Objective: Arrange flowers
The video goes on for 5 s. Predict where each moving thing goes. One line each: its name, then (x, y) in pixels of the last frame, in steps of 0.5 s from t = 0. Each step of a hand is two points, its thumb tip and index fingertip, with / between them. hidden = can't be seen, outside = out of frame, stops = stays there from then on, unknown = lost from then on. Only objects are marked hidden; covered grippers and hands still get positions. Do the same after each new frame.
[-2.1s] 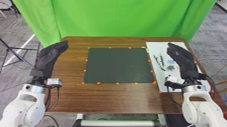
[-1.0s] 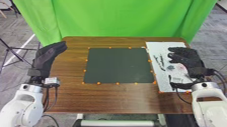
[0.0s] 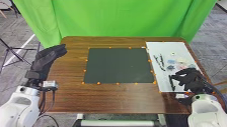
right hand: (171, 77)/(176, 74) (170, 84)/(175, 81) (170, 90)/(174, 86) (170, 91)/(174, 87) (168, 89)/(173, 86) (167, 87)/(172, 85) (166, 86)/(172, 85) (168, 87)/(172, 85) (170, 85)/(174, 84) (171, 82)/(176, 81) (169, 83)/(174, 82)

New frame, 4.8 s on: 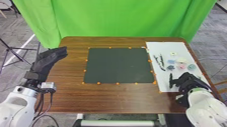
short dark green sprig: (171, 81) (170, 81) (168, 80) (165, 79) (163, 78) (156, 72) (149, 67) (128, 65) (109, 65) (102, 74) (100, 74)
left hand: (56, 55)/(67, 48) (56, 55)/(66, 47) (56, 55)/(66, 47) (56, 55)/(67, 48) (55, 55)/(65, 47) (47, 55)/(57, 47) (40, 54)/(48, 46) (44, 53)/(53, 45) (48, 53)/(57, 44) (50, 54)/(59, 47) (53, 56)/(63, 48)
right hand: (171, 82)/(176, 83) (167, 84)/(172, 82) (166, 85)/(170, 83) (166, 85)/(170, 83) (163, 83)/(167, 82) (155, 77)/(158, 75) (146, 70)/(150, 69) (126, 69)/(129, 68) (108, 69)/(111, 68) (103, 77)/(105, 75) (100, 77)/(103, 75)

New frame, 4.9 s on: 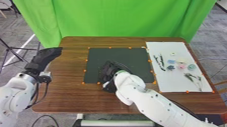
branched light green sprig: (194, 80) (194, 80) (194, 80) (194, 80) (194, 80) (194, 80) (194, 80) (194, 80) (194, 81) (174, 74) (154, 66)
left hand: (53, 55)/(62, 48) (55, 56)/(64, 49) (55, 56)/(64, 48) (51, 54)/(61, 46) (48, 51)/(57, 43) (43, 53)/(52, 44) (37, 56)/(46, 48) (40, 60)/(50, 52) (44, 61)/(53, 54) (43, 60)/(52, 53) (42, 60)/(51, 52)
right hand: (101, 77)/(103, 75) (99, 78)/(102, 75) (101, 75)/(103, 71) (106, 66)/(109, 61) (112, 56)/(116, 51) (139, 57)/(144, 51) (179, 63)/(187, 58) (188, 76)/(196, 71) (191, 85)/(196, 84) (173, 77)/(177, 76) (155, 68)/(158, 67)

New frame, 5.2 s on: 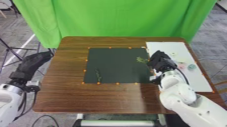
branched light green sprig: (146, 63) (124, 64) (118, 71) (115, 72) (114, 72) (114, 73) stops
left hand: (42, 60)/(51, 52) (42, 60)/(51, 52) (44, 60)/(53, 53) (44, 60)/(54, 53) (44, 60)/(54, 53) stops
right hand: (147, 64)/(151, 64) (126, 65)/(129, 66) (120, 72)/(123, 73) (116, 72)/(120, 73) (116, 72)/(119, 72) (117, 73)/(120, 71) (119, 73)/(121, 69) (118, 74)/(120, 71) (122, 73)/(126, 71) (140, 65)/(146, 61) (150, 62)/(155, 59)

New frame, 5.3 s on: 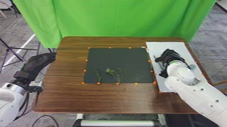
forked dark green sprig: (160, 62) (160, 62) (160, 62) (158, 62) (146, 62) (136, 70) (136, 72) stops
left hand: (46, 61)/(56, 53) (47, 61)/(56, 54) (47, 61)/(57, 54) (47, 61)/(57, 54) (49, 61)/(58, 54) (50, 62)/(59, 55) stops
right hand: (155, 60)/(161, 58) (158, 63)/(161, 62) (157, 63)/(160, 62) (154, 61)/(157, 61) (143, 62)/(146, 62) (136, 71)/(138, 70) (135, 74)/(138, 73) (135, 74)/(138, 73) (135, 74)/(137, 71) (135, 73)/(137, 68) (137, 69)/(139, 61)

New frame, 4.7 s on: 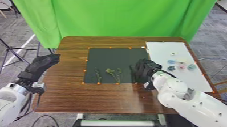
dark blue flower: (171, 68) hidden (171, 68) (171, 68) (171, 69) (164, 59) (133, 47) (107, 50) (91, 63) (90, 68) (93, 72)
left hand: (51, 61)/(60, 55) (51, 61)/(61, 54) (51, 62)/(61, 56) (50, 62)/(61, 56) (50, 62)/(60, 55) (40, 63)/(51, 55) (39, 65)/(49, 58) (44, 66)/(53, 59) (47, 66)/(56, 59) (49, 65)/(59, 58) (51, 63)/(61, 57)
right hand: (135, 73)/(137, 67) (138, 66)/(140, 58) (172, 56)/(177, 45) (169, 66)/(172, 58) (168, 72)/(169, 67) (159, 59)/(163, 57) (128, 45)/(132, 44) (102, 49)/(105, 48) (87, 62)/(89, 60) (85, 68)/(87, 65) (88, 72)/(89, 69)

